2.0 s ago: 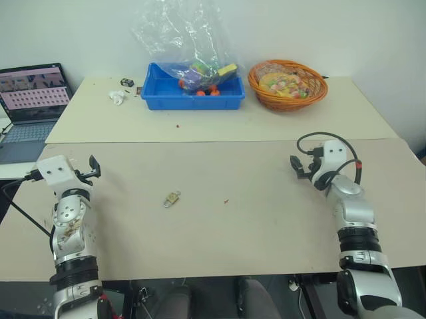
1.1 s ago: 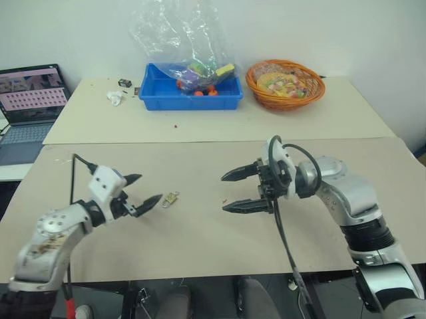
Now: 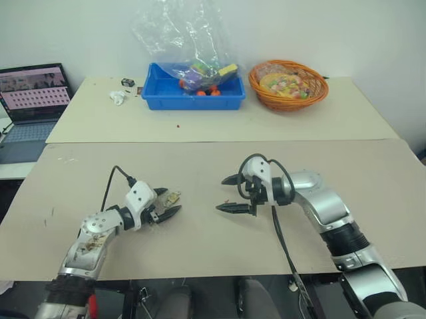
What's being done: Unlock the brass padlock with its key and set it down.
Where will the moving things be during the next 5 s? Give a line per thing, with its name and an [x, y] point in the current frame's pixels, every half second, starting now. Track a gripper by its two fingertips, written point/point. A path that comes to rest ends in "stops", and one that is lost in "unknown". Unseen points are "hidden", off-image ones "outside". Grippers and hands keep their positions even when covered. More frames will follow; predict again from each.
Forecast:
brass padlock: [171, 199] [172, 203] [188, 192] [191, 193] [192, 194] [192, 195] [191, 197] [190, 200] [190, 199] [188, 196] [193, 193]
small silver key: [178, 193] [180, 197] [199, 188] [201, 189] [202, 190] [203, 191] [203, 195] [201, 197] [201, 196] [199, 193] [204, 189]
left gripper: [168, 189]/[182, 206] [174, 197]/[180, 203] [193, 185]/[194, 195] [195, 185]/[196, 195] [196, 186]/[196, 197] [196, 187]/[196, 198] [197, 190]/[197, 201] [195, 193]/[195, 203] [194, 192]/[194, 203] [193, 188]/[193, 199] [197, 185]/[198, 196]
right gripper: [221, 183]/[216, 207] [220, 179]/[214, 203] [211, 167]/[202, 184] [211, 176]/[203, 191] [206, 183]/[201, 190] [203, 186]/[202, 188] [202, 188]/[202, 191] [200, 191]/[201, 194] [200, 190]/[200, 192] [198, 186]/[199, 189] [191, 180]/[196, 185]

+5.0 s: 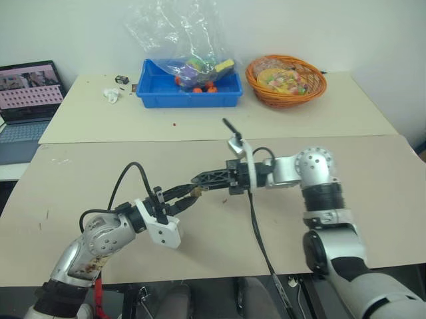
small silver key: [204, 189] [203, 190] [202, 191] [202, 191] [202, 192] [203, 193] [203, 193] [202, 192] [202, 193] [202, 193] [197, 196]
right gripper: [191, 180]/[196, 185] [203, 187]/[201, 191] [202, 186]/[200, 191] [202, 185]/[198, 191] [201, 186]/[198, 191] [201, 187]/[199, 190] [201, 188]/[198, 191] [202, 189]/[198, 194] [202, 191]/[198, 195] [200, 192]/[198, 194] [194, 195]/[195, 197]

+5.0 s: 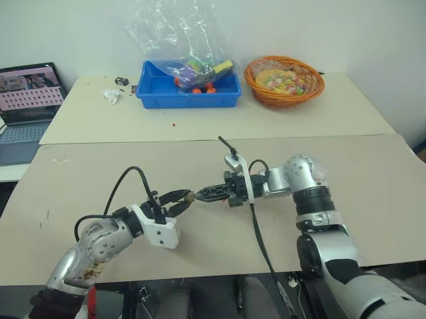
brass padlock: [187, 198] [184, 194] [182, 188] [182, 187] [190, 185] [190, 186] [190, 187] [190, 187] [189, 186] [188, 184] [186, 182]
small silver key: [197, 196] [194, 191] [192, 185] [193, 184] [201, 181] [201, 182] [201, 183] [201, 183] [200, 182] [198, 181] [196, 178]
left gripper: [191, 191]/[192, 201] [188, 186]/[189, 196] [184, 179]/[186, 190] [185, 179]/[186, 189] [192, 176]/[194, 187] [193, 177]/[195, 189] [194, 179]/[196, 190] [194, 178]/[195, 190] [193, 177]/[194, 189] [191, 175]/[193, 187] [189, 173]/[191, 185]
right gripper: [194, 195]/[195, 197] [191, 190]/[192, 193] [188, 184]/[190, 187] [190, 183]/[192, 190] [198, 189]/[197, 192] [198, 186]/[194, 191] [198, 182]/[192, 189] [199, 182]/[193, 191] [198, 182]/[193, 189] [197, 179]/[192, 187] [195, 176]/[191, 185]

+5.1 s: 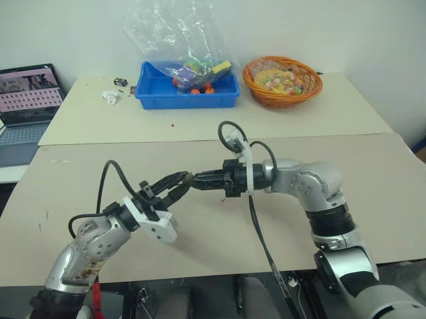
brass padlock: [186, 181] [190, 187] [190, 187] [190, 186] [190, 185] [195, 182] [205, 180] [205, 185] [204, 186] stops
left gripper: [188, 172]/[190, 184] [192, 179]/[195, 190] [193, 179]/[195, 191] [193, 179]/[196, 190] [192, 178]/[195, 189] [190, 169]/[198, 197] [186, 180]/[197, 197] [202, 188]/[206, 190] [199, 186]/[203, 188] [198, 184]/[201, 187] [196, 183]/[200, 186]
right gripper: [195, 175]/[190, 184] [189, 178]/[184, 185] [194, 182]/[187, 190] [196, 181]/[190, 188] [195, 181]/[189, 187] [200, 179]/[196, 184] [213, 176]/[209, 181] [215, 180]/[209, 185] [214, 181]/[208, 187] [213, 184]/[208, 189] [214, 185]/[208, 191]

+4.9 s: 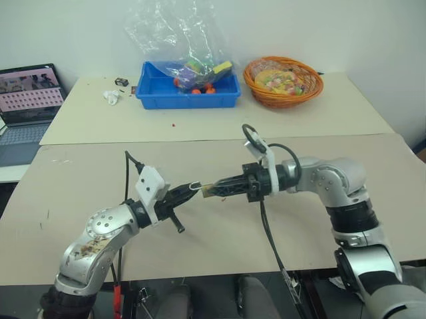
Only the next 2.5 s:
brass padlock: [204, 189] [214, 188] [225, 188] [225, 203] [228, 203] [232, 205]
left gripper: [197, 183]/[200, 187] [196, 184]/[199, 187] [195, 186]/[198, 189] [203, 201]/[204, 204] [204, 201]/[205, 203] [174, 178]/[177, 179]
right gripper: [212, 185]/[207, 191] [221, 185]/[217, 190] [230, 185]/[227, 189] [228, 201]/[227, 204] [234, 193]/[233, 195] [280, 167]/[265, 175]

